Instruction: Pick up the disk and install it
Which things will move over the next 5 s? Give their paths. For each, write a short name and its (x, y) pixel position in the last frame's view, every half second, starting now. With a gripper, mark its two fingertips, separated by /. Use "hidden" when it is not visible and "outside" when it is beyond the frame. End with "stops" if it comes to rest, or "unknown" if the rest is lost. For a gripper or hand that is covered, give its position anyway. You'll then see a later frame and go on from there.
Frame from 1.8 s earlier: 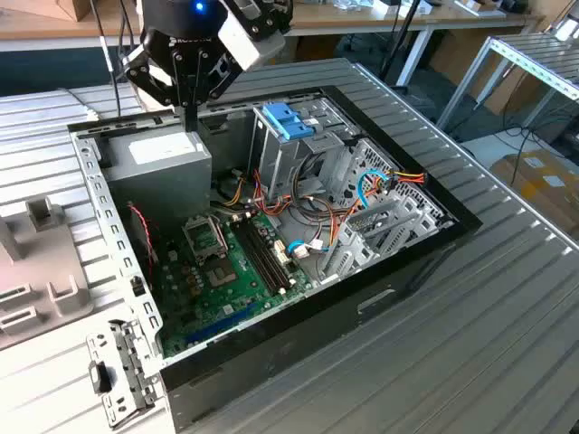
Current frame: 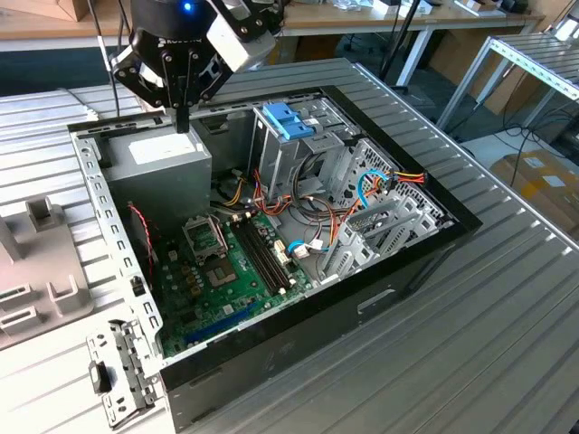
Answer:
gripper: (185, 134)/(184, 135) (183, 135)/(183, 135) (180, 135)/(180, 136) (178, 136)/(178, 136) (175, 137)/(174, 137) (173, 137)/(172, 137) (170, 138)/(170, 138) (168, 138)/(167, 138) (165, 139)/(165, 139) (163, 140)/(162, 140) (160, 140)/(159, 140)

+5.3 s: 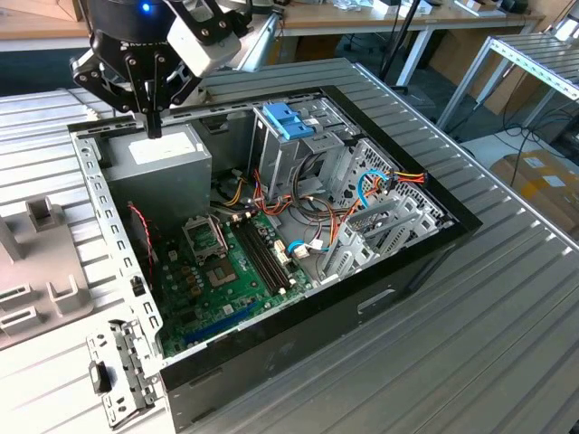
gripper: (157, 141)/(157, 141) (154, 142)/(153, 142) (149, 143)/(148, 143) (144, 144)/(144, 144) (142, 144)/(142, 145) (140, 145)/(139, 145) (138, 145)/(137, 146) (135, 146)/(134, 146) (132, 147)/(131, 147) (129, 147)/(129, 148) (126, 148)/(126, 148)

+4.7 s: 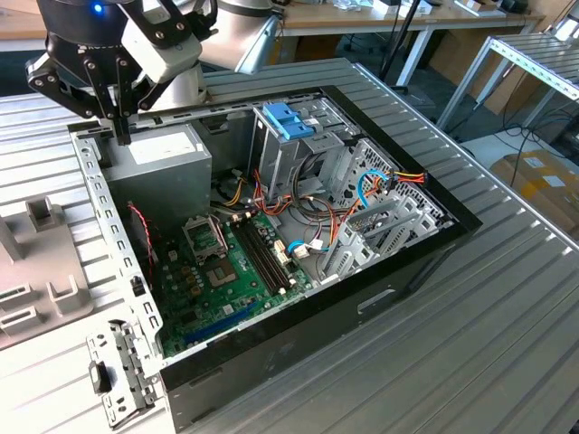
gripper: (128, 148)/(128, 148) (126, 148)/(125, 148) (123, 149)/(123, 149) (121, 149)/(120, 150) (118, 150)/(117, 150) (115, 151)/(114, 151) (112, 151)/(112, 152) (109, 152)/(109, 152) (107, 153)/(106, 153) stops

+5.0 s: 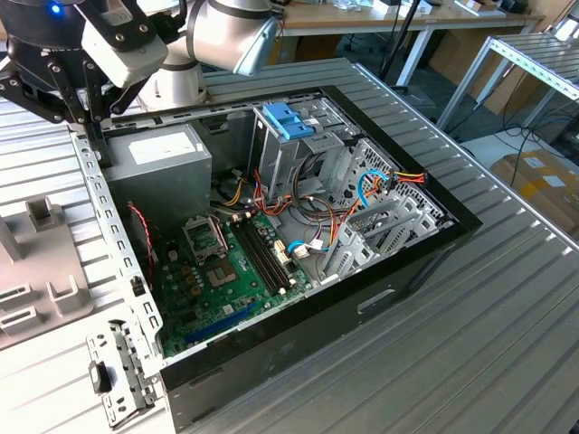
gripper: (103, 154)/(102, 154) (100, 154)/(100, 154) (98, 155)/(98, 155) (96, 155)/(96, 155) (94, 156)/(93, 156) (92, 156)/(92, 156) (90, 157)/(89, 157) (88, 157)/(87, 157) (86, 158)/(85, 158) (83, 158)/(82, 158) (80, 159)/(79, 159)

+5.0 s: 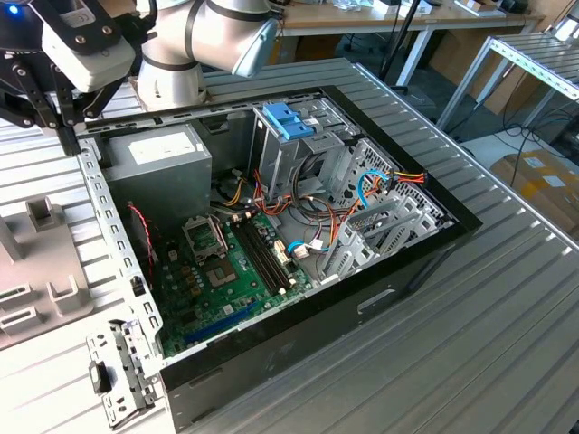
gripper: (80, 159)/(79, 159) (78, 160)/(77, 160) (75, 160)/(74, 160) (73, 161)/(72, 161) (70, 161)/(70, 161) (68, 162)/(67, 162) (65, 162)/(65, 163) (63, 163)/(63, 163) (61, 163)/(61, 164) stops

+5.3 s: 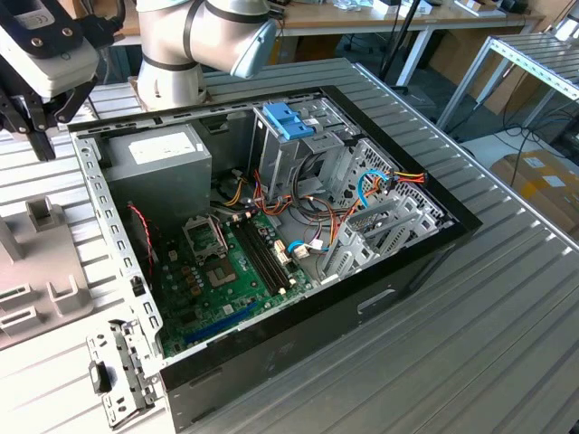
gripper: (55, 165)/(55, 165) (53, 165)/(53, 165) (51, 166)/(51, 166) (48, 167)/(48, 167) (46, 167)/(45, 167) (45, 167)/(44, 168) (43, 168)/(42, 168) (41, 168)/(41, 168) (40, 169)/(39, 169) stops

